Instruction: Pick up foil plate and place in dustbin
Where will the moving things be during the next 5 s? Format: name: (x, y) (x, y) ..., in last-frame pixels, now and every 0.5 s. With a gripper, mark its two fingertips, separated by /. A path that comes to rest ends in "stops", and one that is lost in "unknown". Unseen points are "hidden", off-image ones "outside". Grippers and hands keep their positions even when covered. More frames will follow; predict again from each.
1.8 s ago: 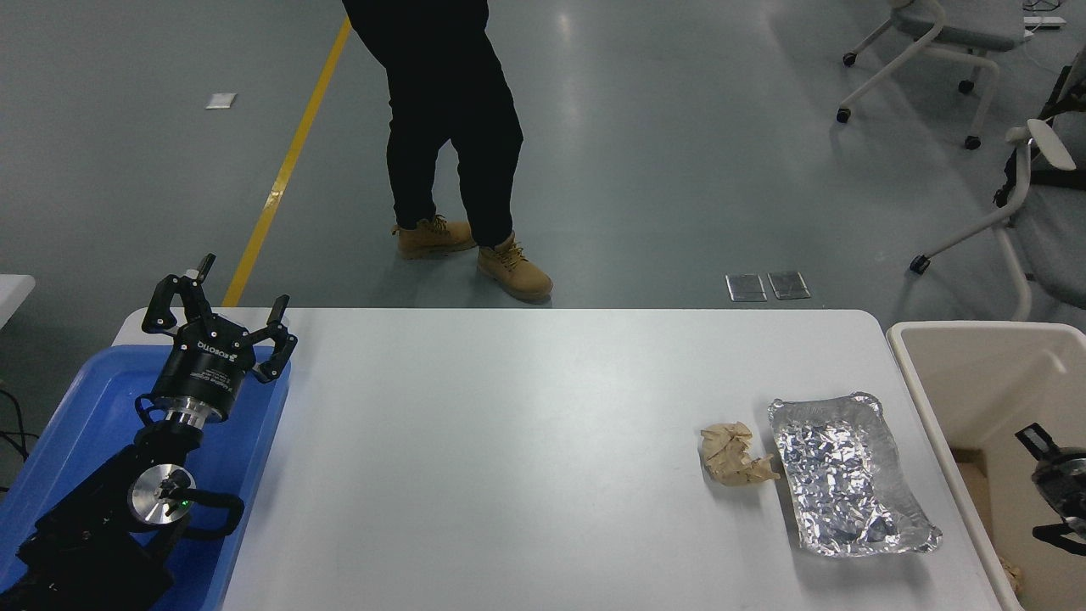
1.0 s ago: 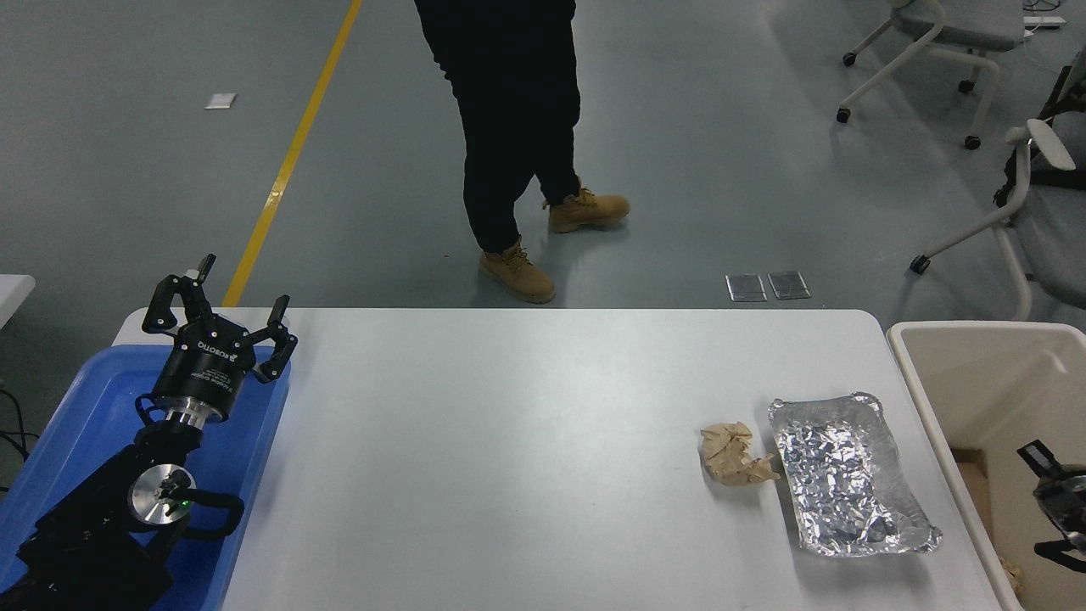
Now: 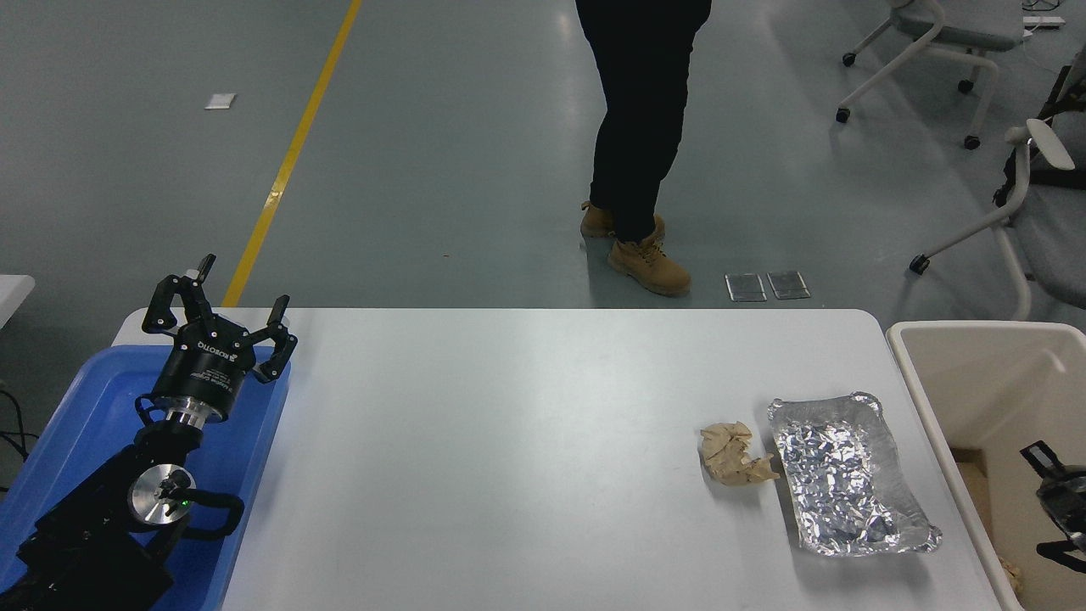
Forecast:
robot's right gripper: (1046, 464)/(1084, 507) (1051, 403)/outside (1004, 296)/(1063, 349) (912, 239)/(990, 276) (834, 274)/(920, 309) (781, 282)/(873, 311) (794, 335)/(883, 359) (838, 405)/(918, 418) (854, 466)/(929, 477) (893, 476)/(934, 483) (882, 479)/(882, 479)

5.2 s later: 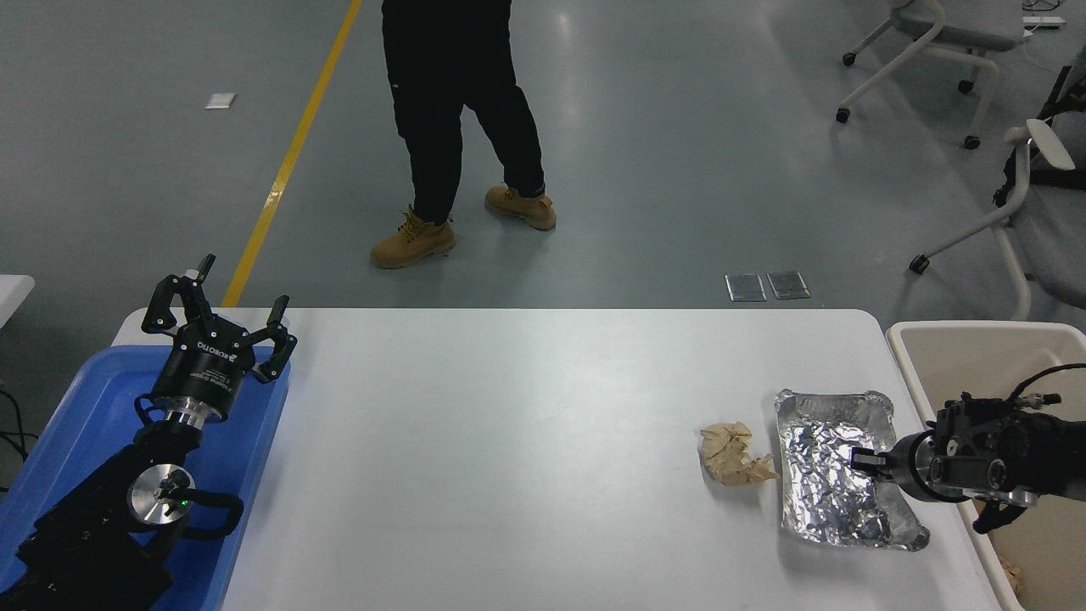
aluminium foil tray: (843, 470) (847, 415) (851, 334) (856, 266) (927, 196) (1056, 184) (1084, 313) (1075, 431) (1047, 458) (1029, 584) (1035, 575)
robot's right gripper: (883, 475)/(883, 475) (894, 424)/(894, 424) (895, 337)/(895, 337) (901, 267)/(901, 267) (963, 214)/(963, 214) outside outside outside outside (1077, 403)/outside (957, 242)/(1025, 282)

